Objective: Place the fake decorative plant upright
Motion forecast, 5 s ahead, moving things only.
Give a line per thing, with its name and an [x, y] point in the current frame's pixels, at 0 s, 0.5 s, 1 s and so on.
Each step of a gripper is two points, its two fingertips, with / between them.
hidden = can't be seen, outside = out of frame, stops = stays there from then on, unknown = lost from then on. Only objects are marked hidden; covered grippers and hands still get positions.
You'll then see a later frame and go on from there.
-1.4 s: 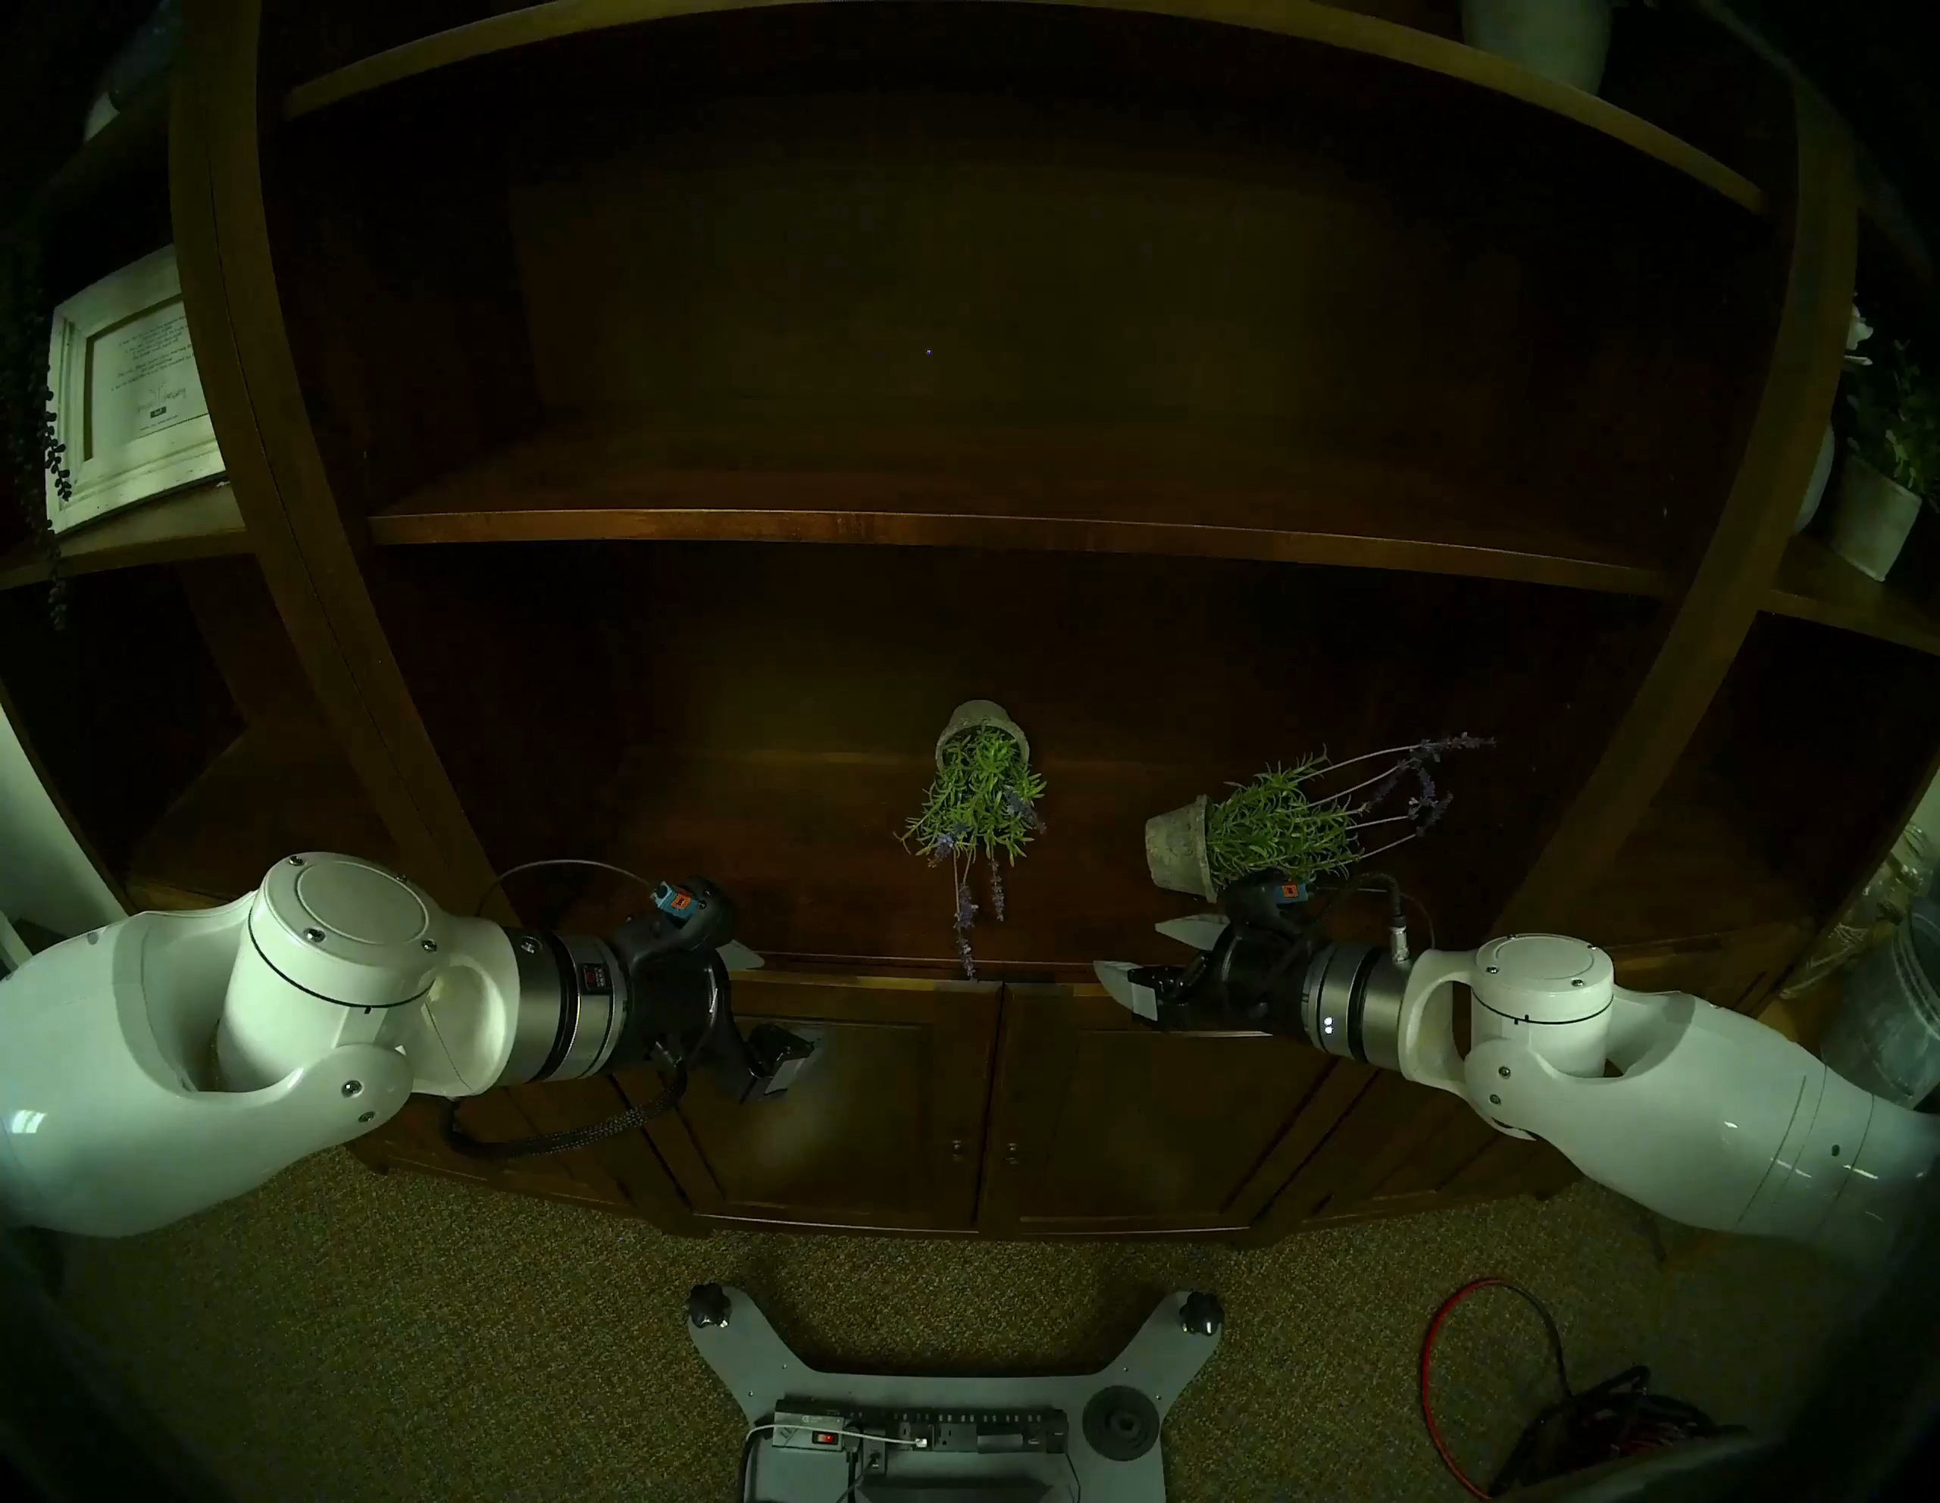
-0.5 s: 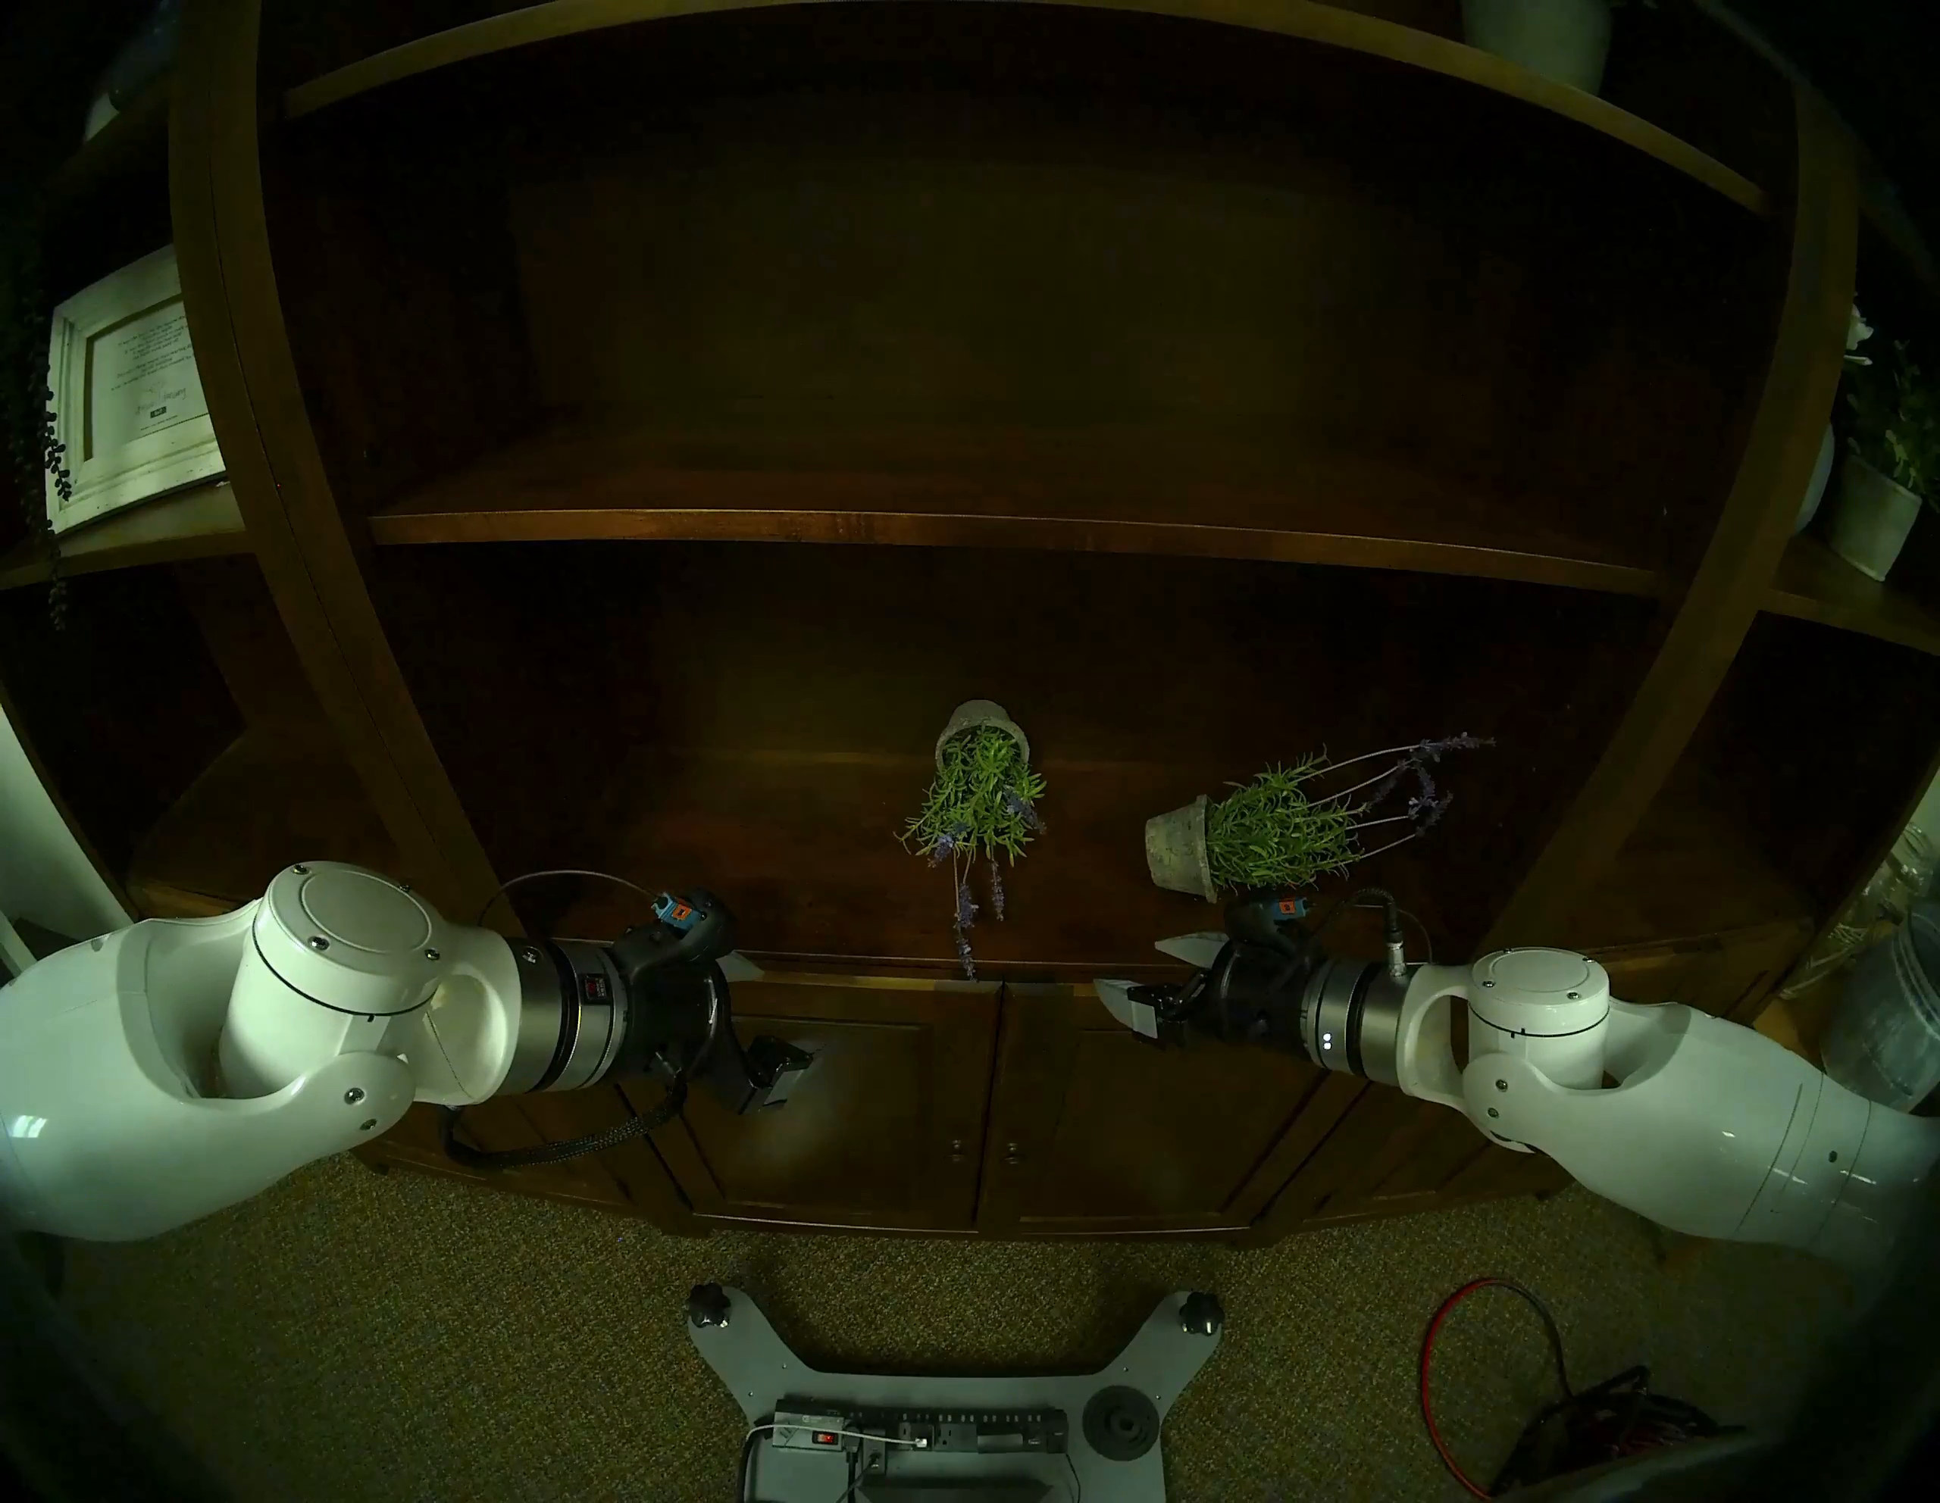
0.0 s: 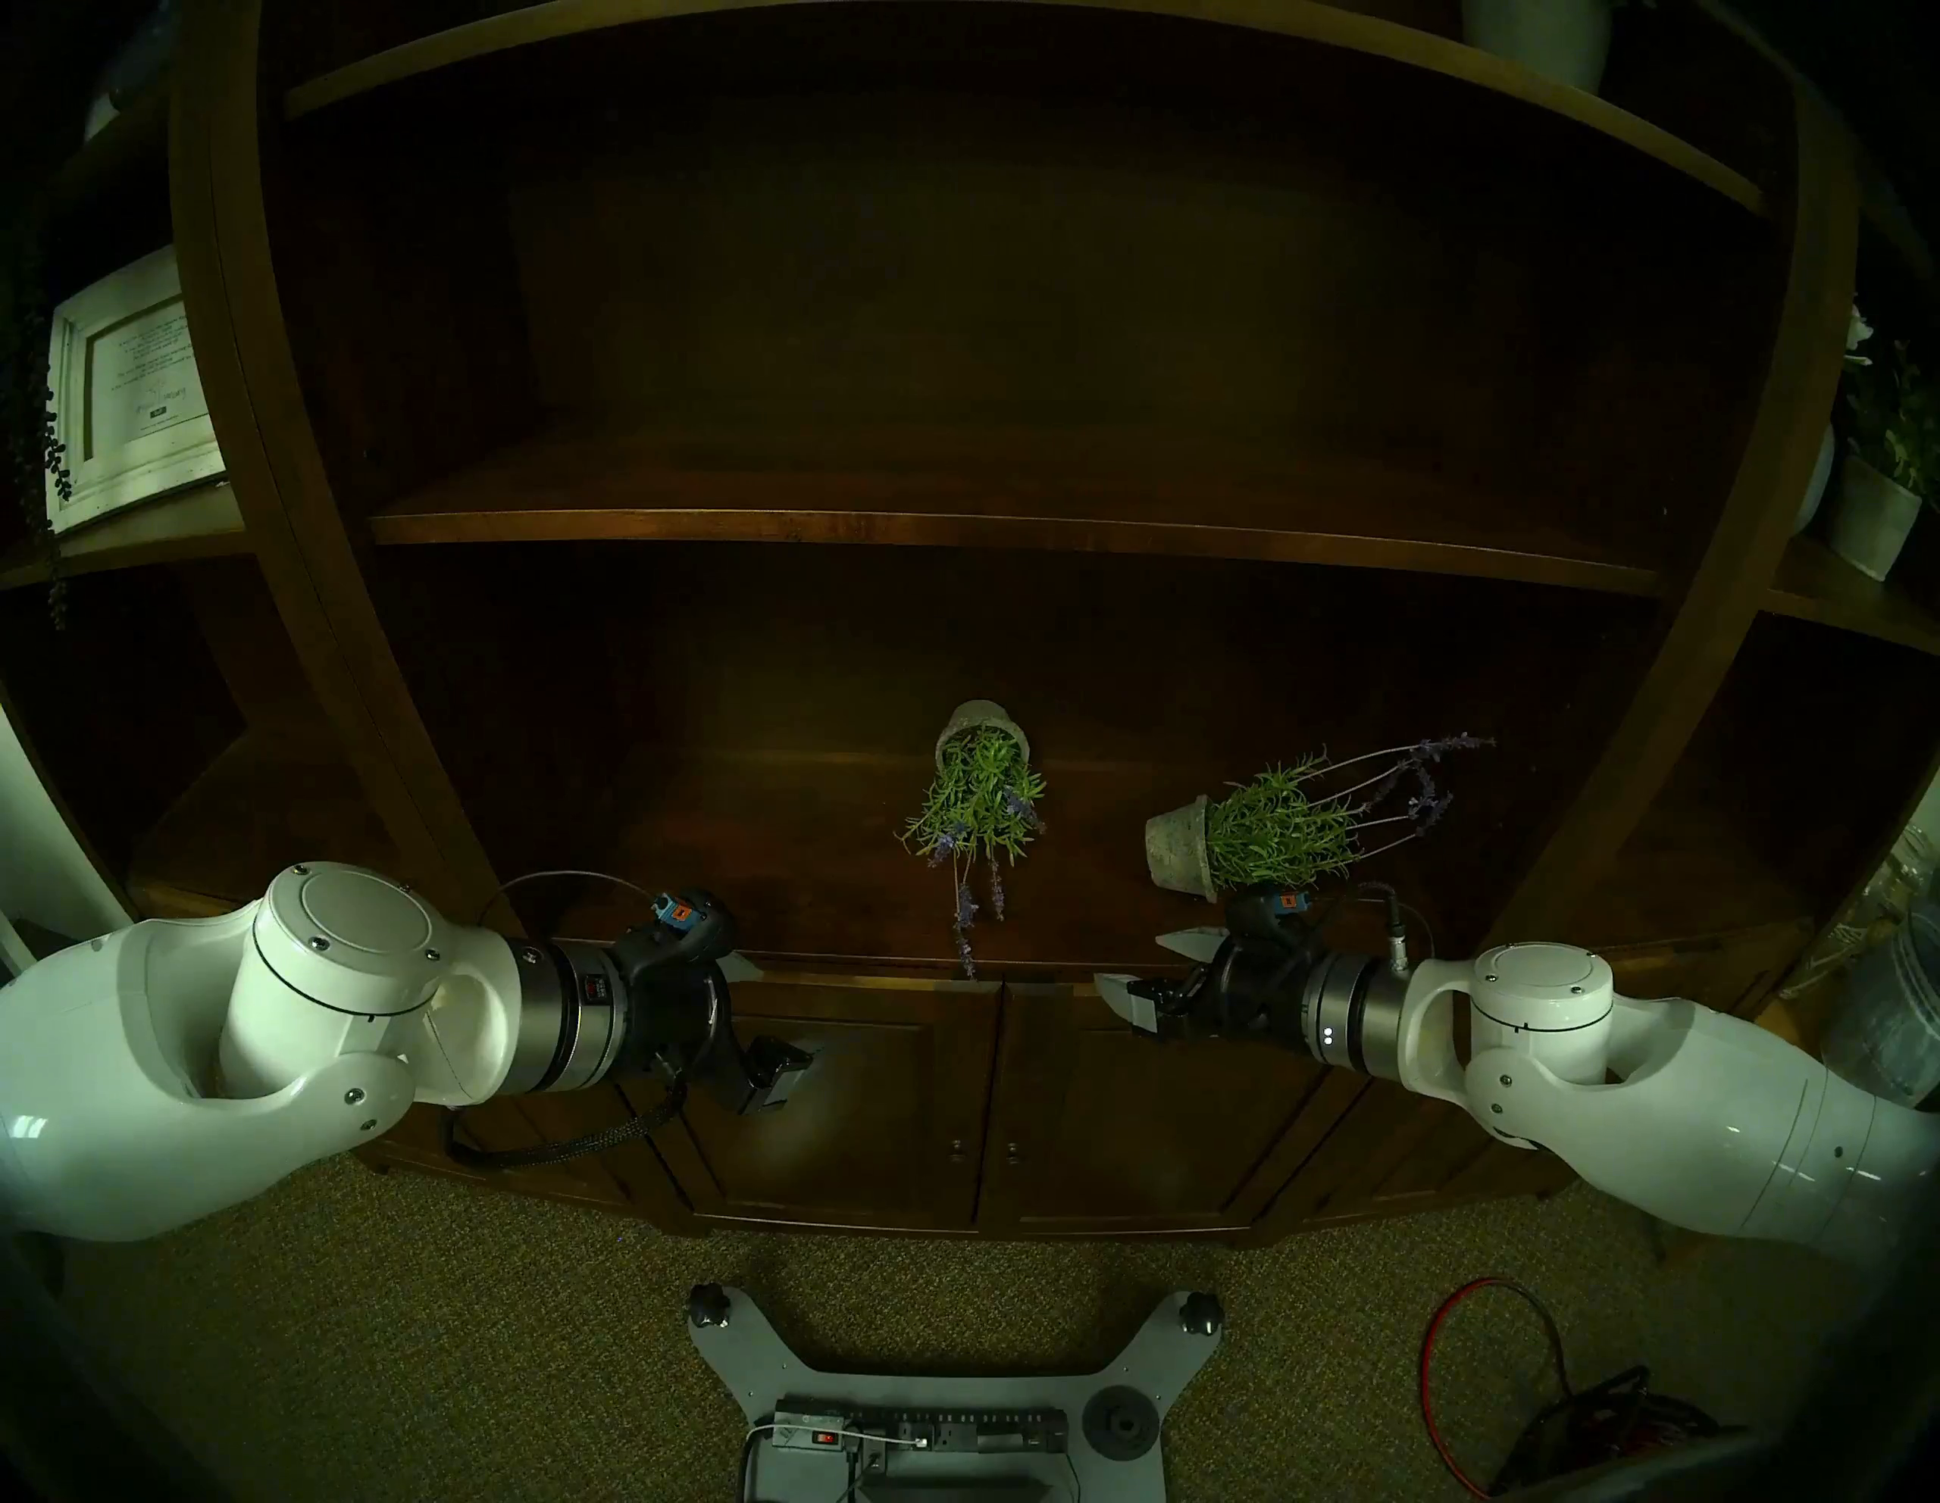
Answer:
potted fake lavender plant: [1273, 827] [1273, 827] [1273, 827] [1273, 827] [1271, 822] [1263, 800] [1250, 780] [1239, 770] stops
robot's right gripper: [1192, 952]/[1135, 989] [1221, 876]/[1161, 911] [1249, 844]/[1185, 866] [1252, 845]/[1186, 857] [1248, 843]/[1180, 854] [1240, 842]/[1170, 854] [1218, 860]/[1146, 875] [1218, 836]/[1145, 851] [1232, 812]/[1154, 833] [1231, 788]/[1149, 815] [1246, 778]/[1163, 806]

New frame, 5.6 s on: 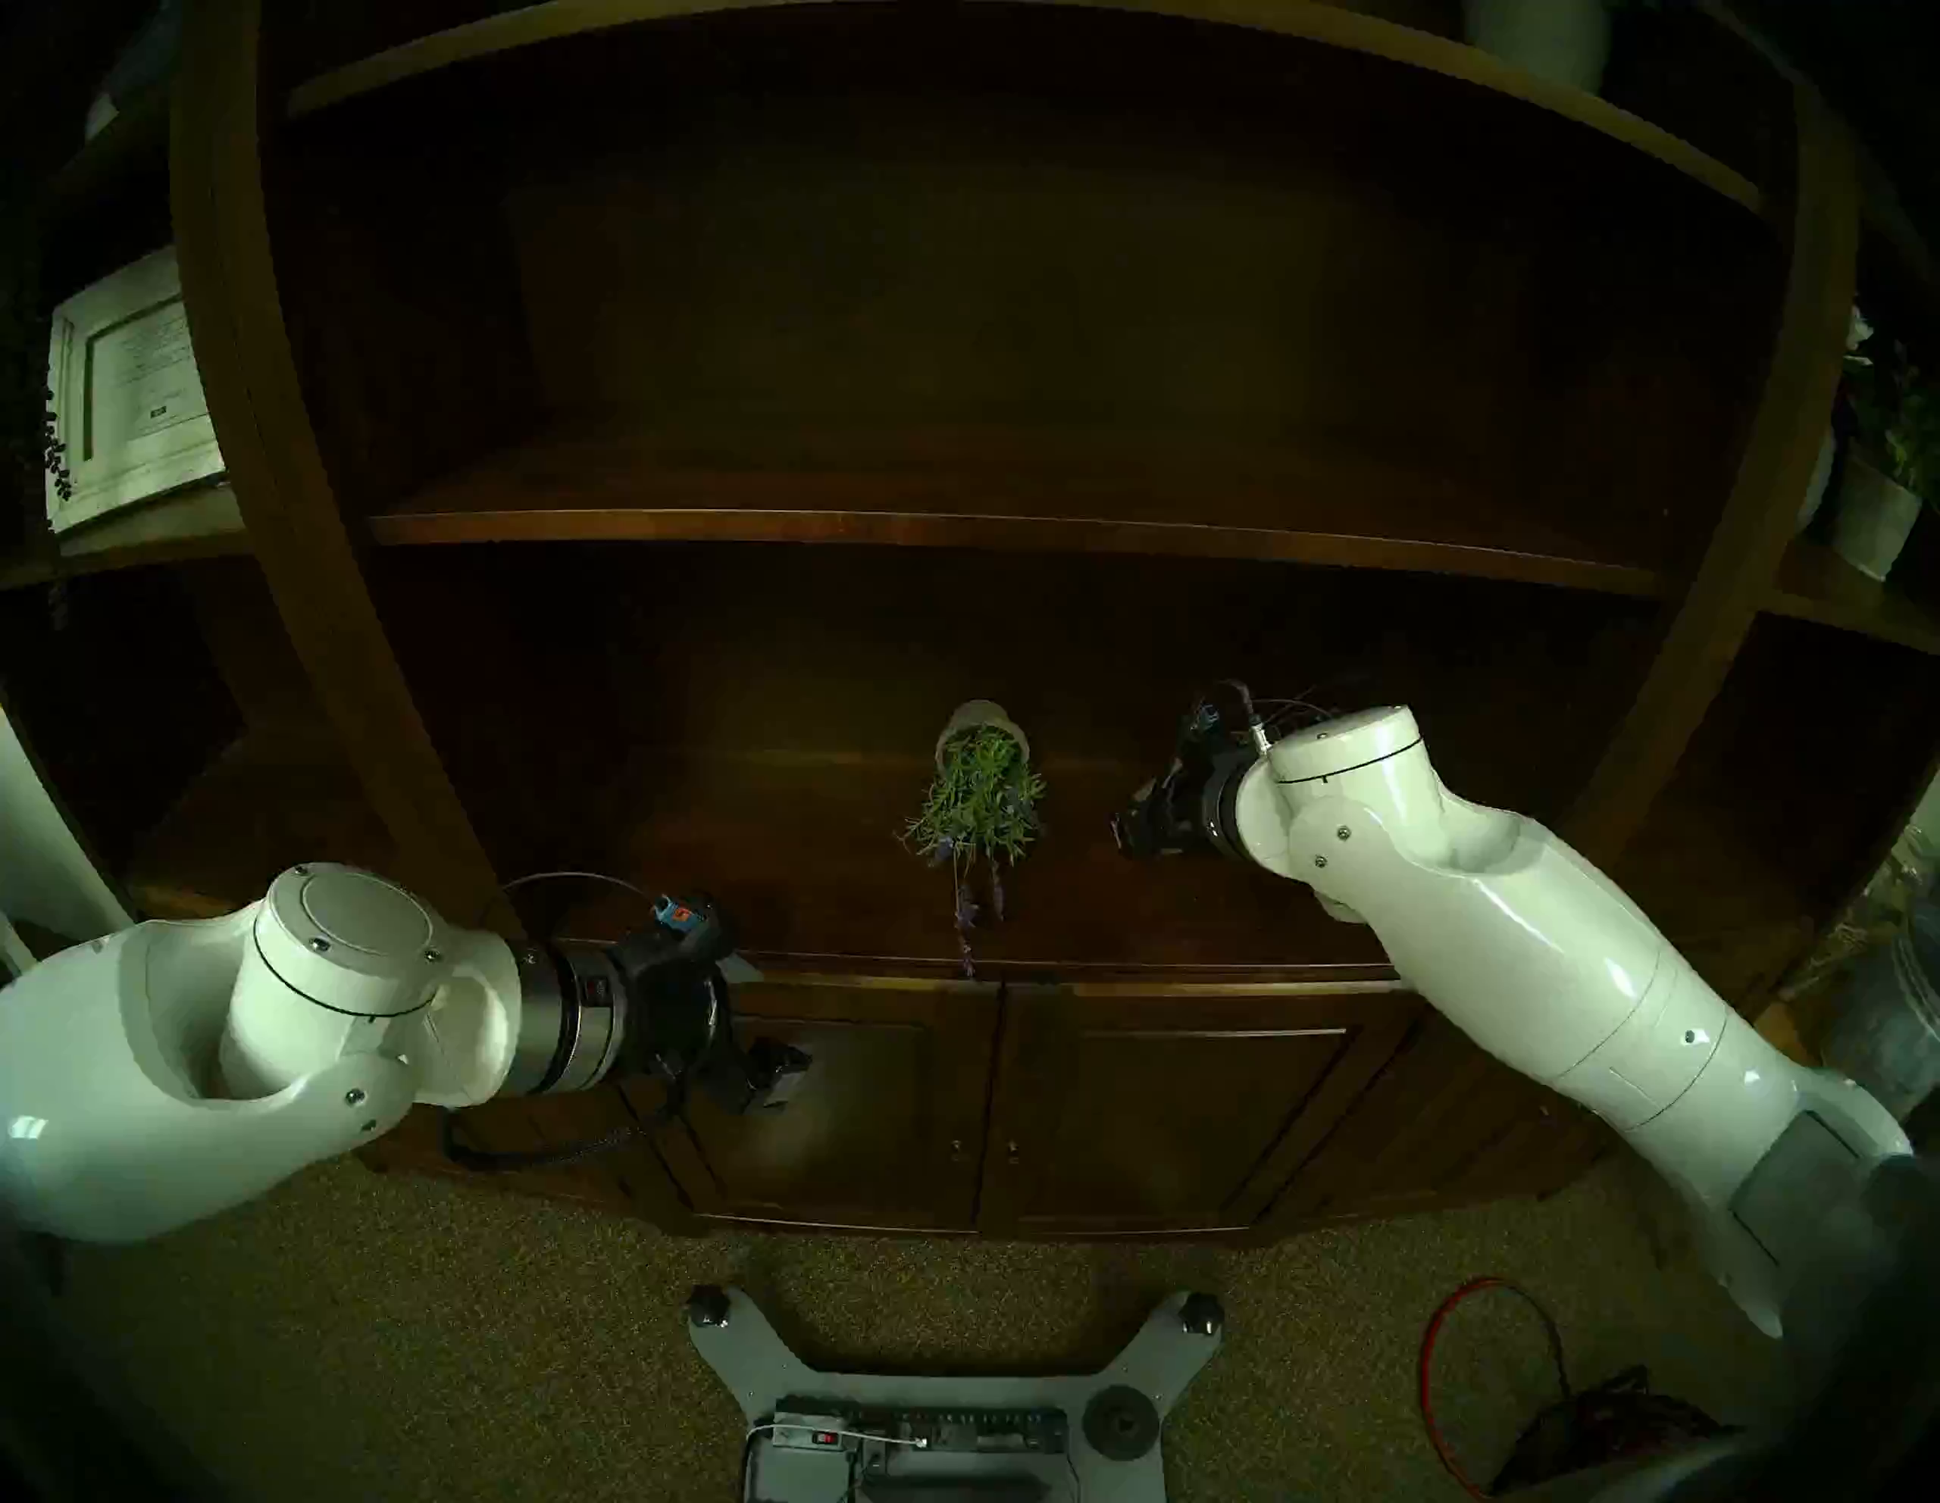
potted fake lavender plant: [1237, 770] [1237, 770] [1237, 770] [1237, 770] [1237, 770] [1237, 770] [1237, 770] [1240, 776] [1249, 794] [1252, 824] [1255, 854]
robot's right gripper: [1219, 790]/[1137, 818] [1216, 791]/[1135, 819] [1192, 813]/[1111, 844] [1176, 831]/[1096, 866] [1211, 789]/[1129, 819] [1234, 781]/[1152, 807] [1214, 777]/[1133, 803] [1211, 787]/[1131, 813] [1202, 802]/[1124, 837] [1191, 807]/[1114, 850] [1165, 803]/[1090, 851]

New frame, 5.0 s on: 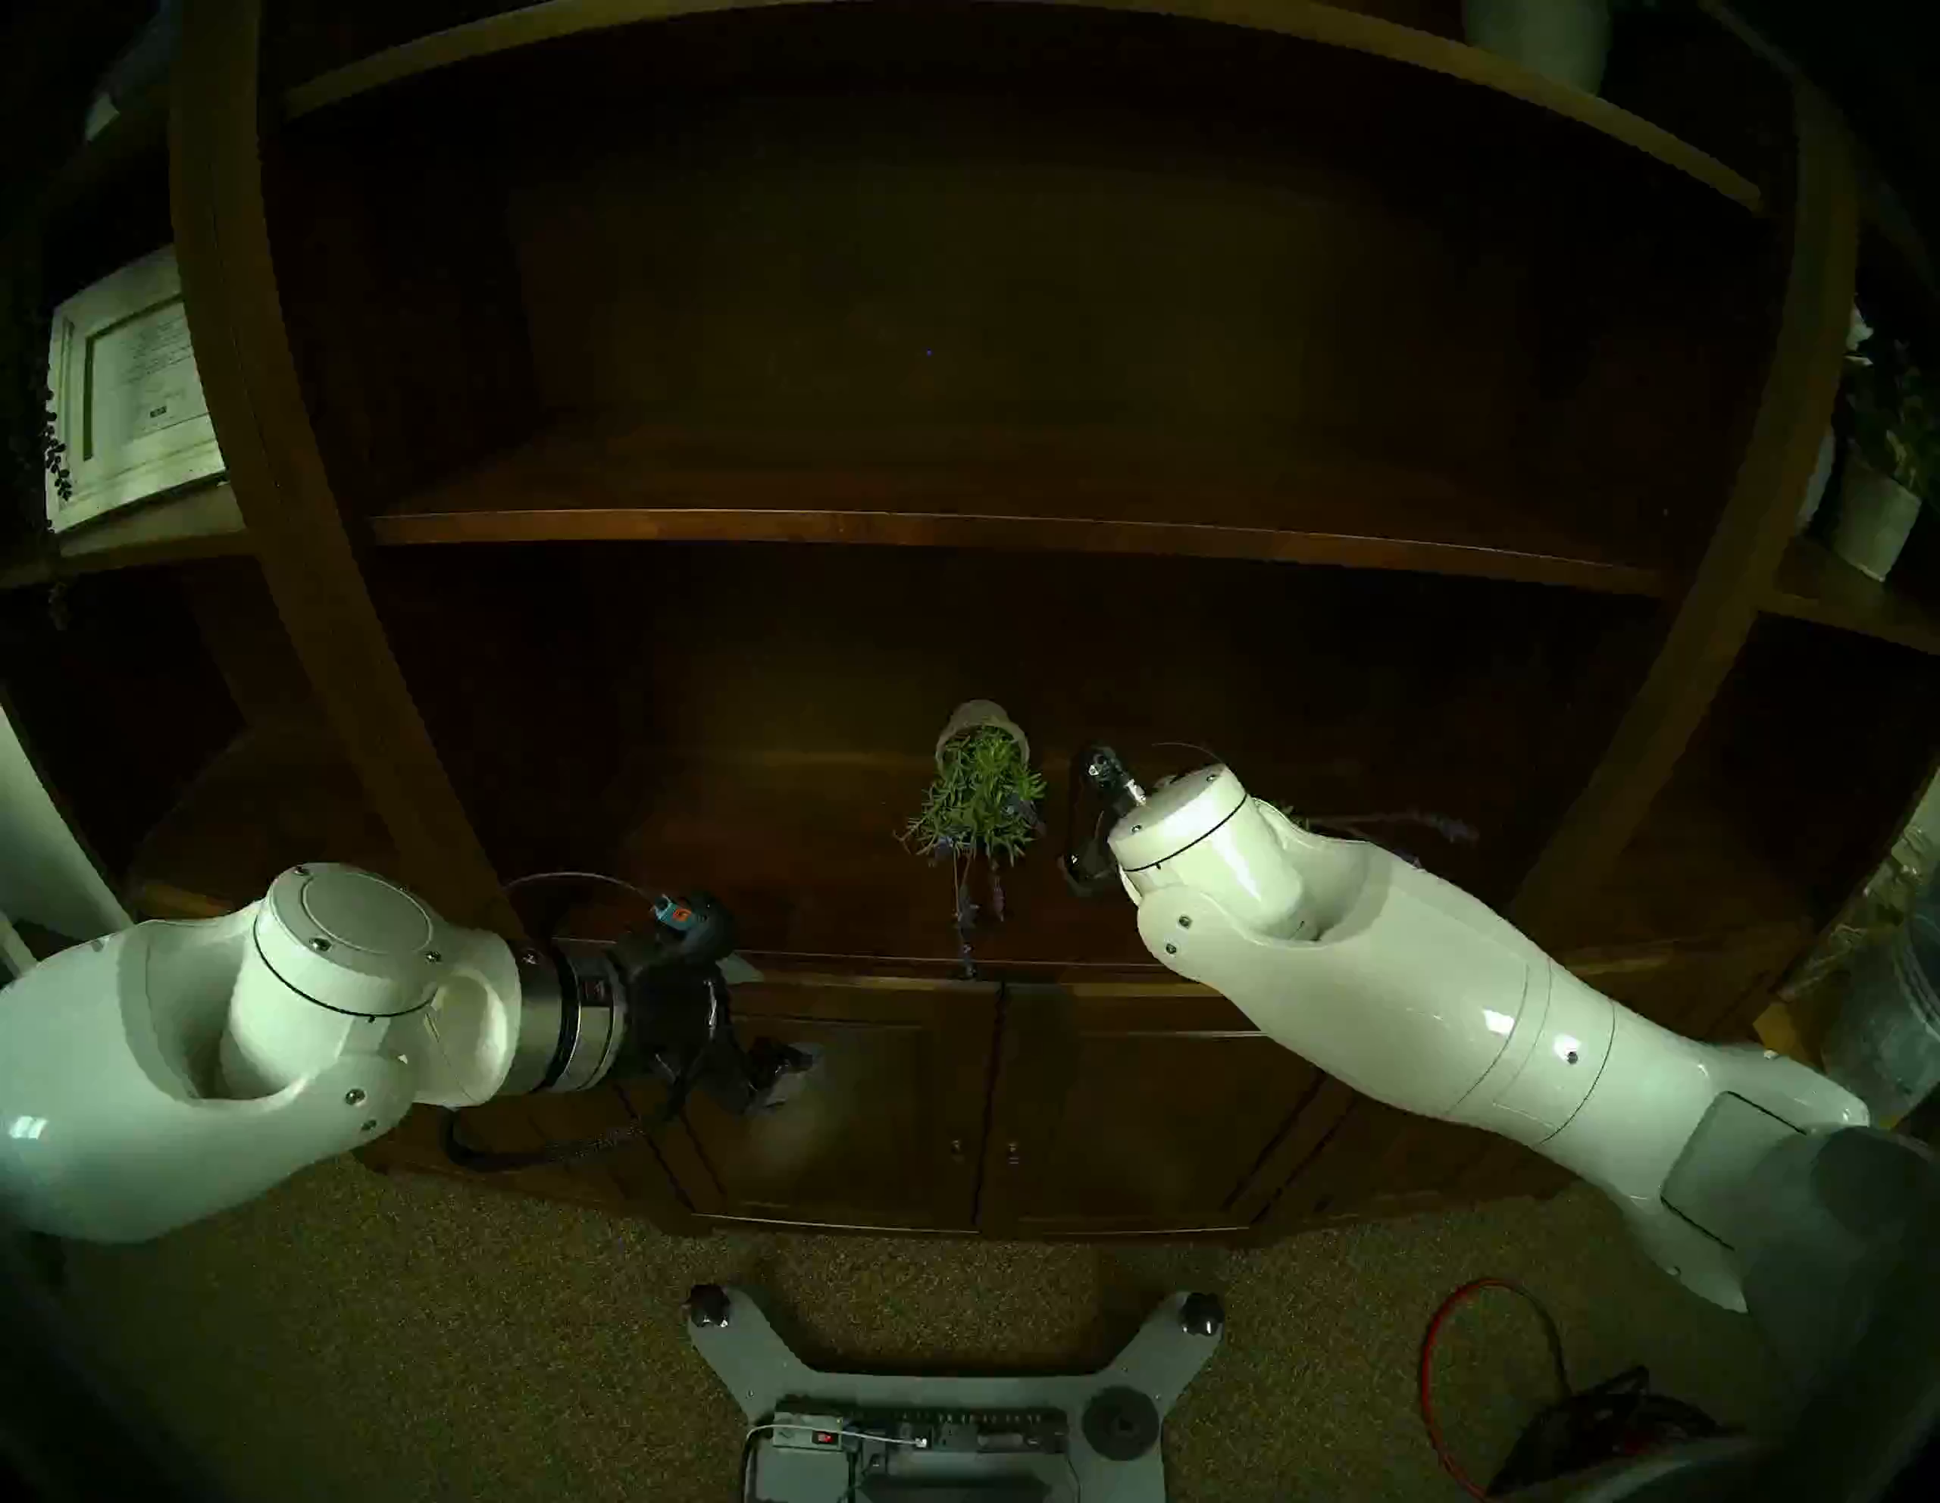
potted fake lavender plant: [1255, 854] [1218, 878] [1185, 886] [1190, 865] [1206, 844] [1215, 843] [1229, 855] [1242, 864] [1237, 861] stops
robot's right gripper: [1165, 803]/[1090, 851] [1166, 803]/[1091, 853] [1182, 800]/[1106, 848] [1207, 789]/[1131, 834] [1240, 769]/[1166, 809] [1229, 763]/[1160, 811] [1218, 765]/[1162, 829] [1229, 752]/[1180, 822] [1232, 743]/[1184, 815] [1241, 756]/[1187, 830] [1250, 802]/[1195, 874]

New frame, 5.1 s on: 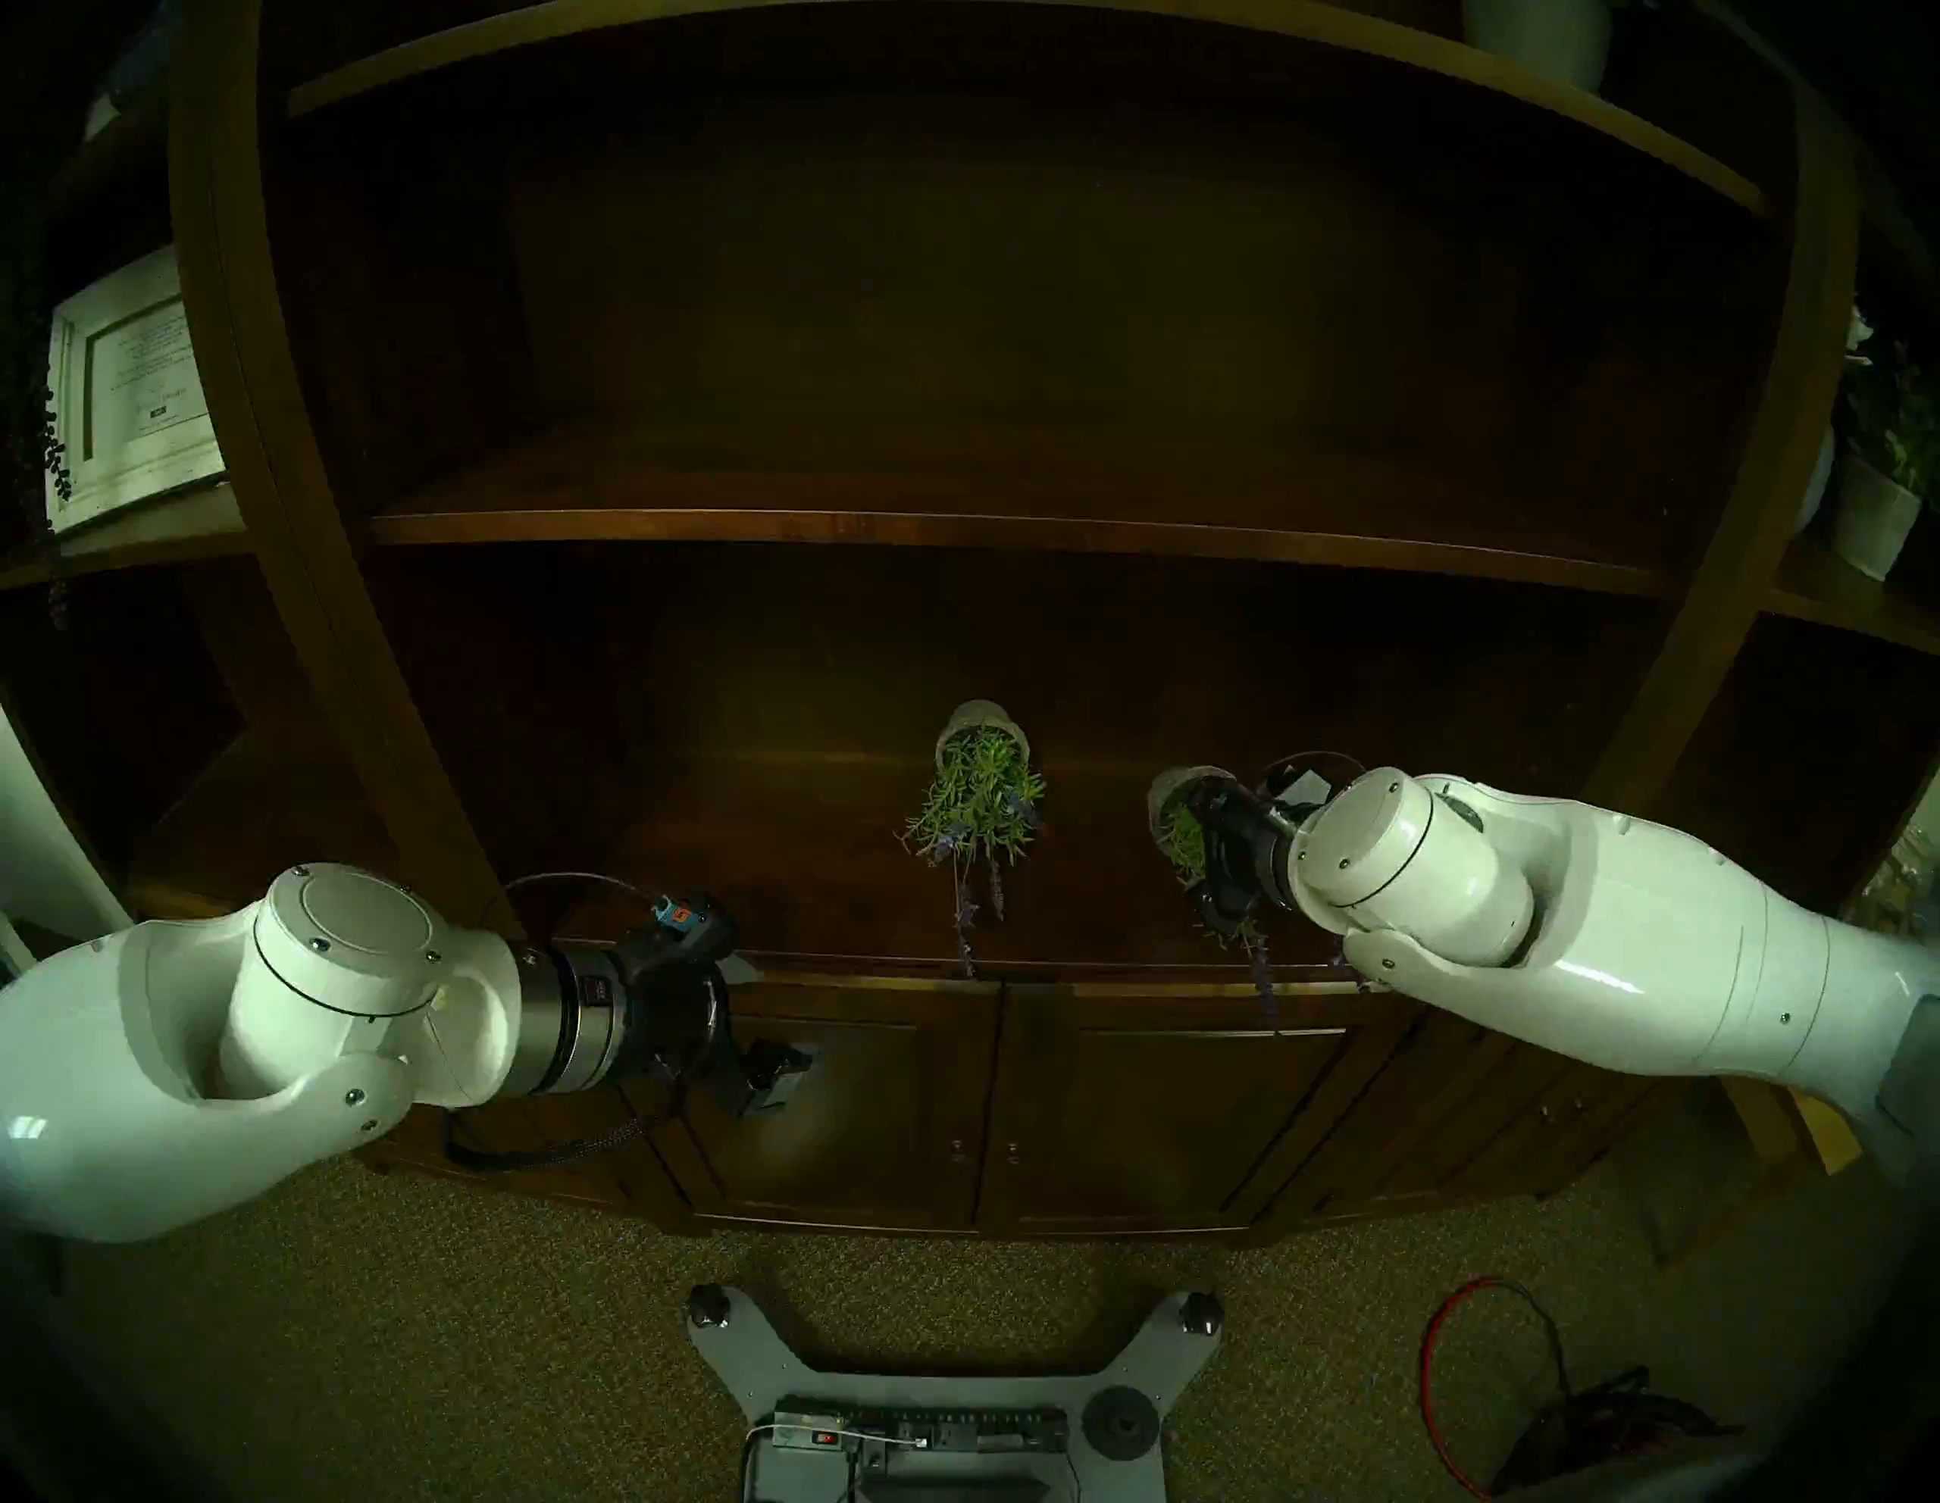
robot's right gripper: [1257, 806]/[1202, 879] [1330, 793]/[1282, 867] [1322, 783]/[1268, 855] [1328, 804]/[1266, 875] [1326, 823]/[1261, 893] [1278, 821]/[1207, 887] [1243, 801]/[1161, 848] [1188, 815]/[1101, 846] [1178, 822]/[1089, 849] [1191, 796]/[1100, 818] [1197, 798]/[1107, 819]

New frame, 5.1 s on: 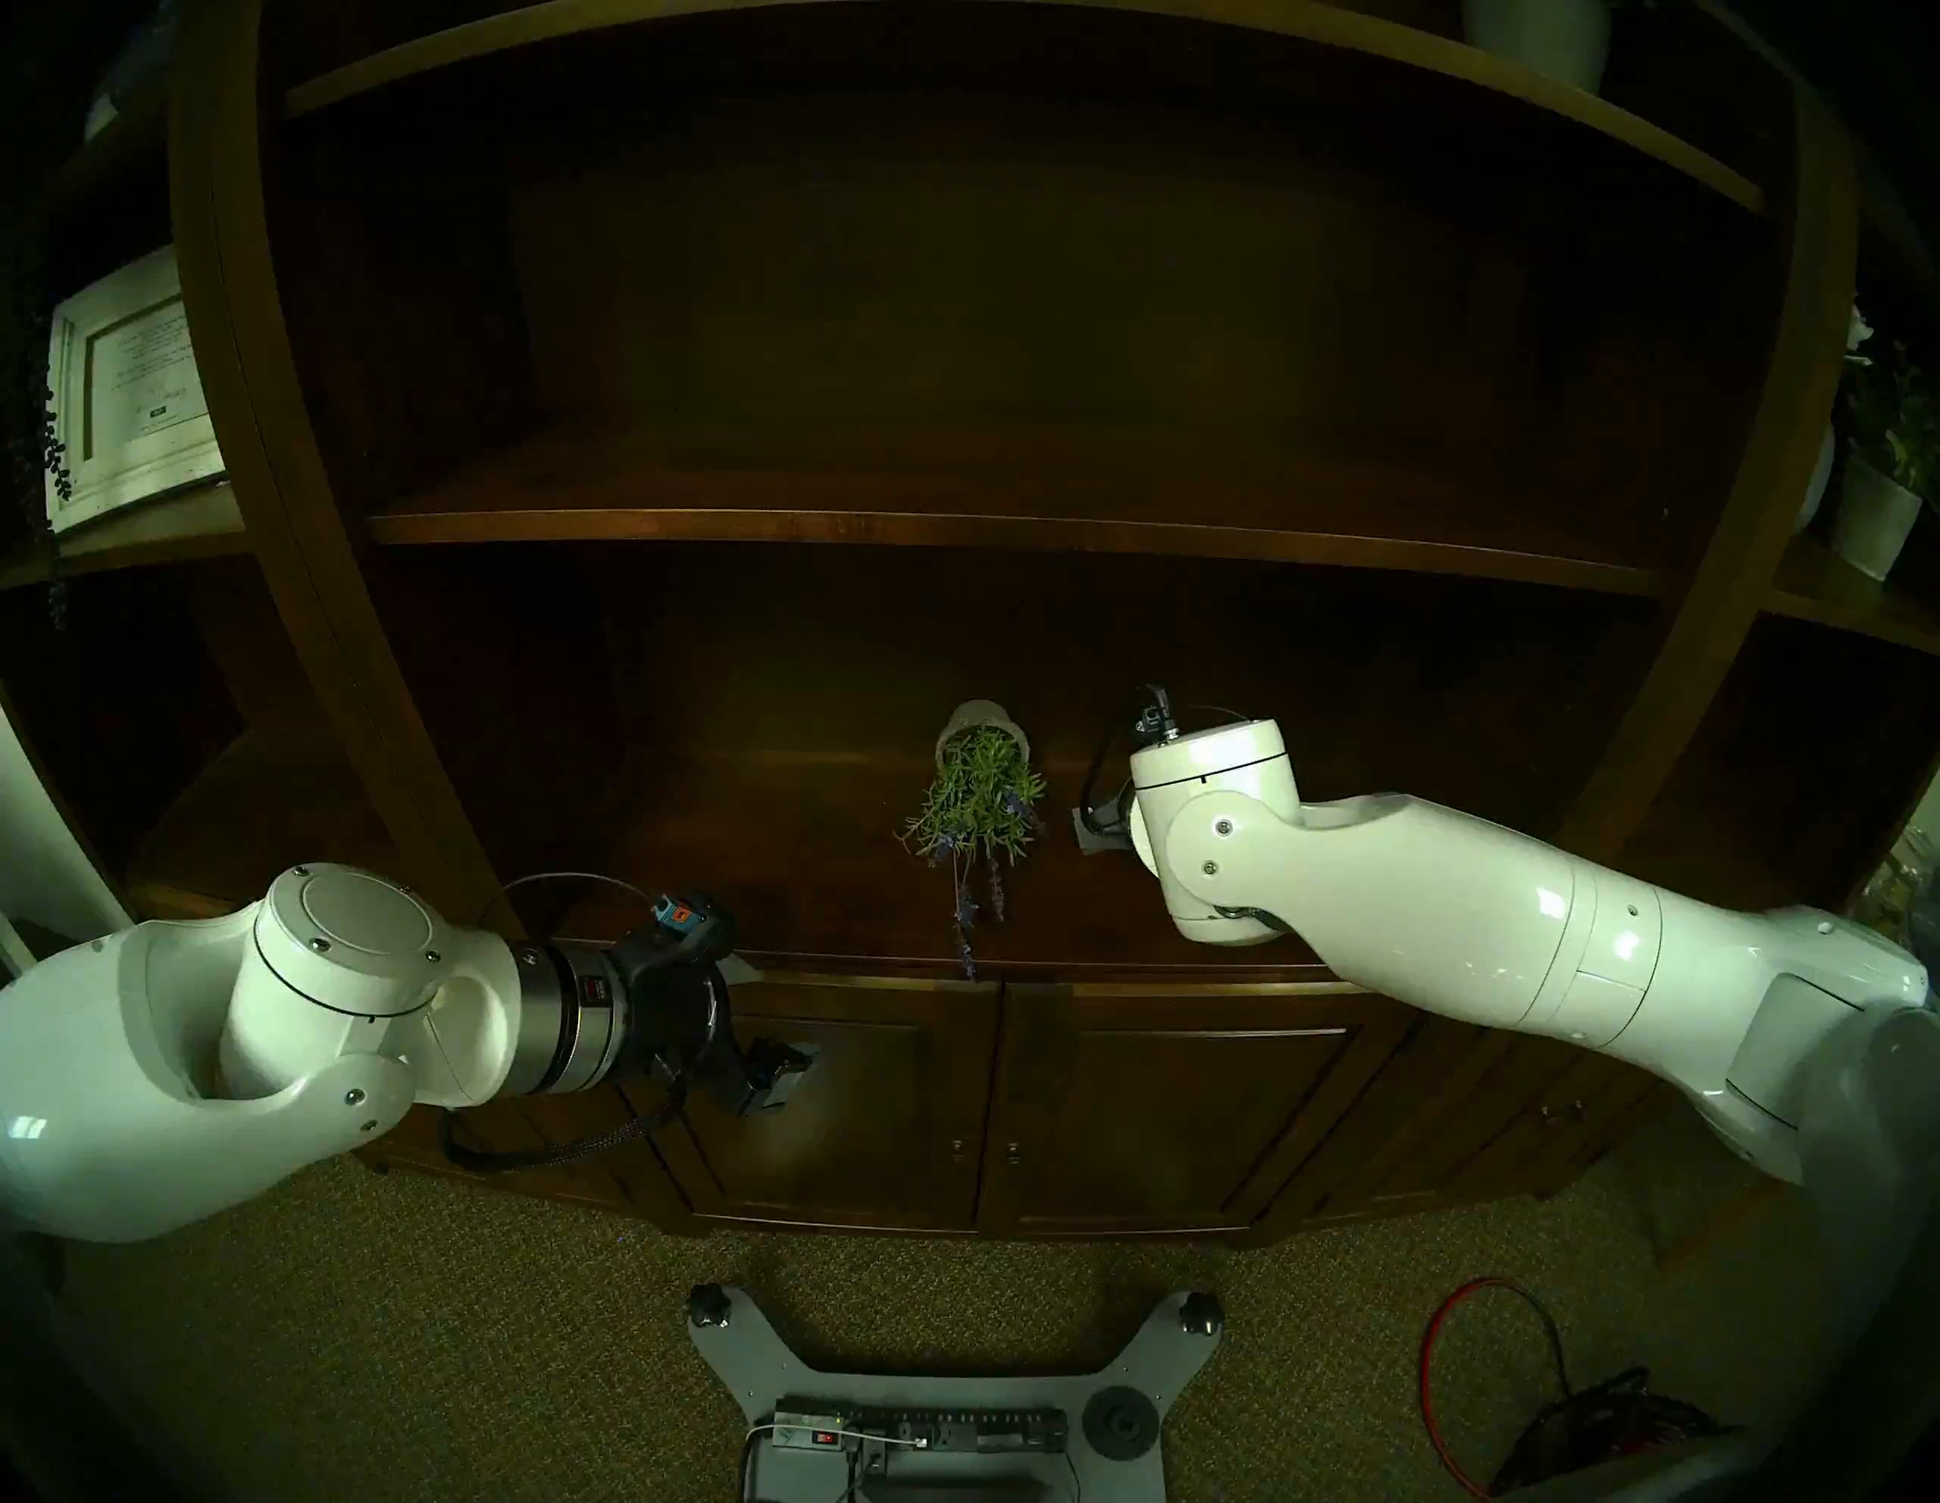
potted fake lavender plant: [1240, 839] [1240, 839] [1237, 839] [1231, 839] [1226, 839] [1227, 839] [1247, 842] [1262, 838] [1273, 829] [1273, 808] [1275, 789]
robot's right gripper: [1199, 799]/[1108, 820] [1212, 809]/[1123, 826] [1201, 815]/[1112, 831] [1187, 820]/[1099, 836] [1193, 817]/[1106, 833] [1183, 817]/[1134, 826] [1182, 823]/[1147, 831] [1176, 843]/[1170, 846] [1178, 858]/[1174, 860] [1195, 852]/[1192, 854] [1201, 853]/[1199, 856]

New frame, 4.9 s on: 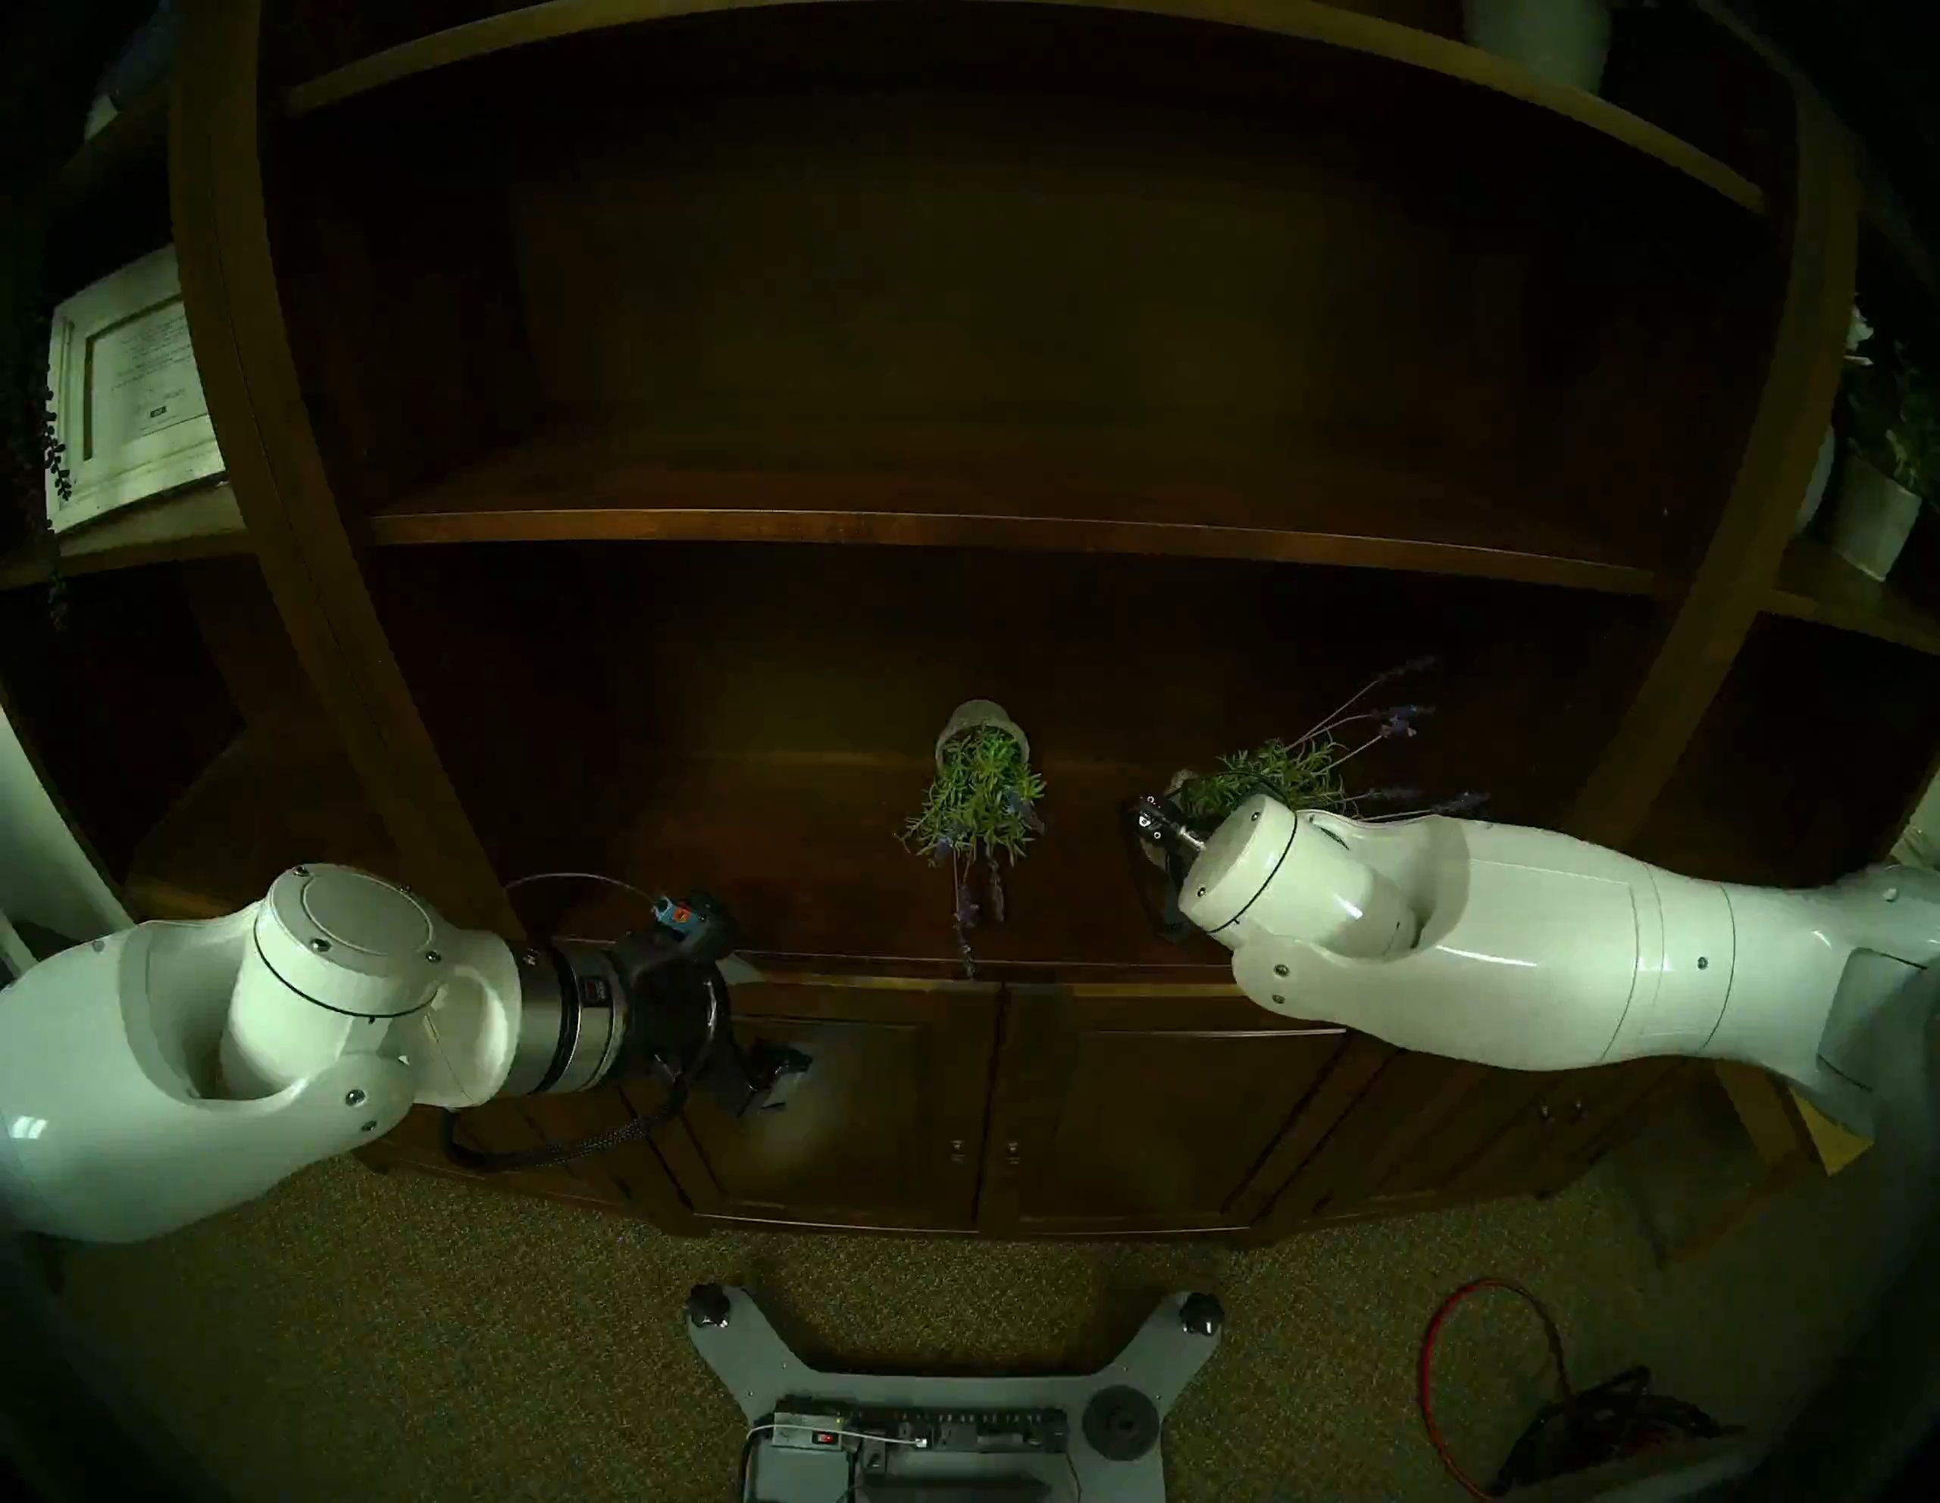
potted fake lavender plant: [1273, 791] [1281, 783] [1305, 767] [1322, 756] [1321, 763] [1320, 773] [1311, 781] [1293, 787] stops
robot's right gripper: [1200, 854]/[1198, 857] [1216, 859]/[1214, 862] [1252, 850]/[1251, 853] [1278, 840]/[1277, 843] [1285, 854]/[1284, 857] [1291, 863]/[1291, 866] [1302, 878]/[1302, 880] [1306, 891]/[1306, 894] [1311, 896]/[1318, 940] [1316, 873]/[1335, 964] [1320, 857]/[1335, 954]

